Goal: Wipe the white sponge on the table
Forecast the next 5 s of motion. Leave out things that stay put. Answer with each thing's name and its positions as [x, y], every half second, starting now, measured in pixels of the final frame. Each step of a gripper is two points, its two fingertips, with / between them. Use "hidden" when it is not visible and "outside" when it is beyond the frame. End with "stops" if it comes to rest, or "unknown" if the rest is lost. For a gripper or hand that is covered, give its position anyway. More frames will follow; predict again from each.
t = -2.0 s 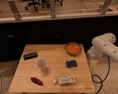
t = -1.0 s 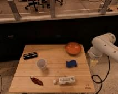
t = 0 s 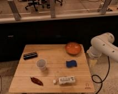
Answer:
robot's right gripper: [90, 68]/[87, 55] [86, 66]/[82, 54] [81, 66]/[77, 54] [79, 66]/[74, 54] [77, 66]/[72, 55] [75, 66]/[71, 56] [73, 67]/[69, 56] [72, 67]/[68, 57] [72, 67]/[67, 57] [71, 67]/[66, 58] [71, 68]/[65, 58]

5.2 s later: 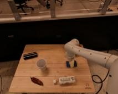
robot's right gripper: [71, 68]/[65, 59] [71, 68]/[65, 59] [71, 68]/[64, 59] [72, 68]/[64, 60] [72, 68]/[64, 60] [72, 68]/[64, 60] [72, 68]/[64, 61] [72, 69]/[64, 61] [72, 69]/[64, 62] [72, 69]/[64, 63] [72, 70]/[65, 64]

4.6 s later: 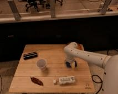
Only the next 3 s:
blue sponge: [72, 64] [72, 64] [73, 65] [70, 64] [67, 63] [64, 63] [63, 62]
robot's right gripper: [73, 70]/[65, 63] [72, 70]/[65, 65] [69, 69]/[67, 68] [65, 68]/[64, 67] [62, 67]/[61, 66] [60, 67]/[59, 67] [58, 67]/[57, 66]

